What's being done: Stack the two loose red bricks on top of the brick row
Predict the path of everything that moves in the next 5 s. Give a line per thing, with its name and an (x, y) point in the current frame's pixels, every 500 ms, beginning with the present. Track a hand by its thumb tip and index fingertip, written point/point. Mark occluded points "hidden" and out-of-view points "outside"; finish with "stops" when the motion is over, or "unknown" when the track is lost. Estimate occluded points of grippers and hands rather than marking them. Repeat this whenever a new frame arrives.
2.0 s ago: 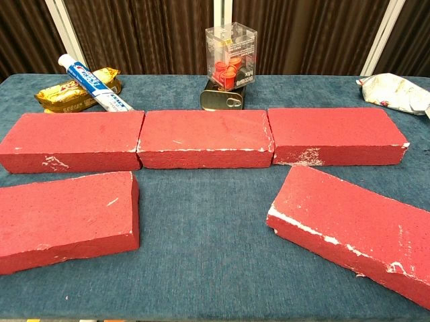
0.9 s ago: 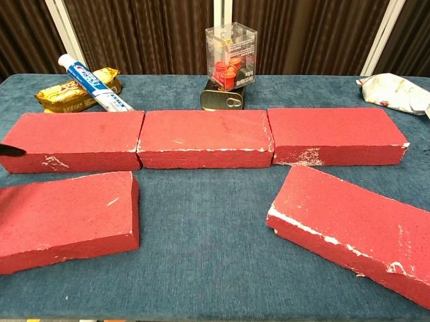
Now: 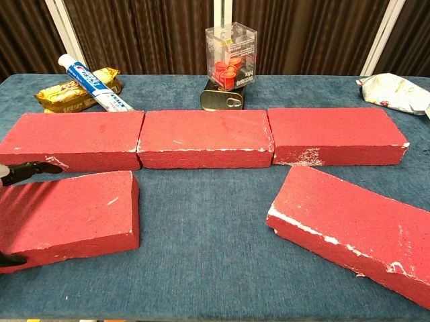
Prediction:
red brick: (55, 221) (54, 220) (54, 216) (60, 150) (98, 118) (105, 107) (114, 112) (121, 115) (121, 114) (126, 119) (129, 121)
left robot hand: (26, 260)/(62, 170) (26, 260)/(62, 173) (23, 257)/(62, 166) (28, 185)/(73, 98) (72, 141)/(120, 75) (87, 130)/(121, 70) (100, 136)/(129, 74) (109, 137)/(135, 80) (110, 137)/(134, 80) (115, 141)/(139, 85) (118, 142)/(143, 87)

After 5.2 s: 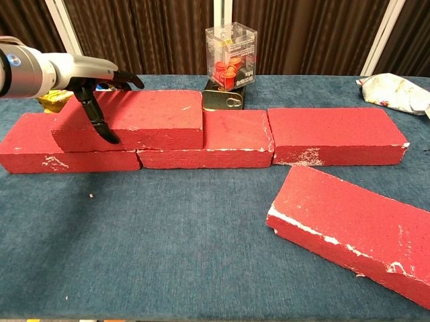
left robot hand: (119, 142)/(144, 87) (117, 143)/(143, 89) (116, 142)/(143, 89) (118, 141)/(144, 88) (116, 143)/(144, 90) (115, 145)/(145, 91) (118, 140)/(148, 85) (93, 122)/(122, 59) (38, 103)/(67, 30) outside outside
right robot hand: outside outside outside outside outside outside outside outside outside (423, 240)/(394, 123) (406, 258)/(375, 143)

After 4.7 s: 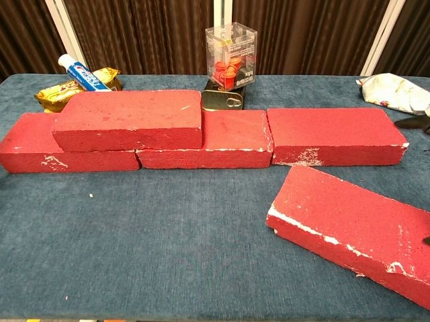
red brick with chipped edge: (365, 235) (365, 235) (365, 235) (375, 225) (372, 222) (372, 222) (372, 222) (370, 220) (370, 211) (370, 165) (352, 112)
right robot hand: (423, 240)/(394, 123) (394, 270)/(363, 156) (404, 284)/(369, 174) (429, 264)/(397, 161) (419, 262)/(374, 161) (398, 263)/(351, 168) (376, 261)/(332, 171) (363, 258)/(322, 170) (361, 249)/(324, 158) (365, 203)/(326, 111) (348, 144)/(308, 65)

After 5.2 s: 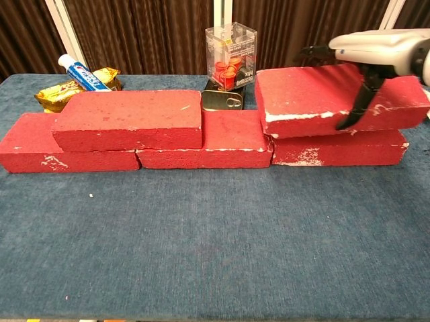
red brick with chipped edge: (341, 101) (305, 109) (292, 112) (284, 114) (277, 115) (274, 117) stops
right robot hand: (337, 128)/(296, 58) (303, 134)/(265, 69) (289, 137)/(252, 75) (278, 138)/(240, 78) (271, 139)/(235, 79) (268, 140)/(235, 80) (267, 141)/(235, 83) (266, 141)/(235, 83) (266, 143)/(235, 84) (266, 145)/(234, 84) (285, 131)/(250, 63)

